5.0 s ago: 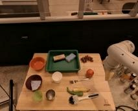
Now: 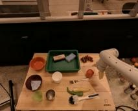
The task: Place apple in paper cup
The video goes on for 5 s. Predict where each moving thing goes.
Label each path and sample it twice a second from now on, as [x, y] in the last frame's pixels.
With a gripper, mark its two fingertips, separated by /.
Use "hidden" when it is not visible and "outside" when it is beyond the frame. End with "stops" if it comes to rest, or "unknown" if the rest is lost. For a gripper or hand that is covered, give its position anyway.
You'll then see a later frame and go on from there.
red apple: [90, 73] [90, 73] [90, 73] [90, 73] [90, 73] [90, 73] [90, 73] [91, 73] [92, 73] [93, 73] [94, 73]
robot's right gripper: [100, 79]/[93, 67] [99, 80]/[91, 68] [98, 80]/[90, 69] [97, 80]/[89, 69] [97, 79]/[88, 69] [96, 80]/[87, 69] [94, 79]/[87, 72] [92, 76]/[90, 74] [91, 76]/[91, 75] [92, 75]/[91, 75] [93, 74]/[92, 73]

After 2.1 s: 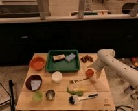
red apple: [90, 73] [90, 73] [90, 73] [91, 73] [92, 73] [93, 73] [93, 73] [91, 72] [88, 72] [86, 72] [83, 71]
robot's right gripper: [97, 79]/[88, 69] [96, 80]/[86, 70] [94, 79]/[87, 72] [91, 76]/[90, 75] [91, 76]/[91, 75] [92, 75]/[91, 75] [93, 74]/[92, 73] [93, 72]/[93, 71] [91, 71]/[91, 70] [88, 70]/[88, 69] [84, 68]/[83, 68]

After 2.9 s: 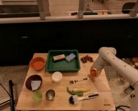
red apple: [94, 73] [91, 72] [89, 72] [86, 72] [84, 72] [81, 71] [79, 71] [76, 71] [74, 70] [71, 70] [69, 70]
robot's right gripper: [93, 74]/[92, 73] [93, 72]/[93, 72] [92, 71]/[91, 70] [89, 70]/[88, 69] [84, 69]/[84, 68] [80, 68]/[79, 68] [76, 68]/[76, 68] [73, 69]/[73, 69] [71, 70]/[70, 69] [69, 71]/[68, 70] [68, 71]/[67, 71]

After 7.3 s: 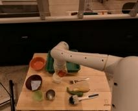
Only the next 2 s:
red apple: [62, 73] [62, 73] [62, 73] [60, 73] [59, 73]

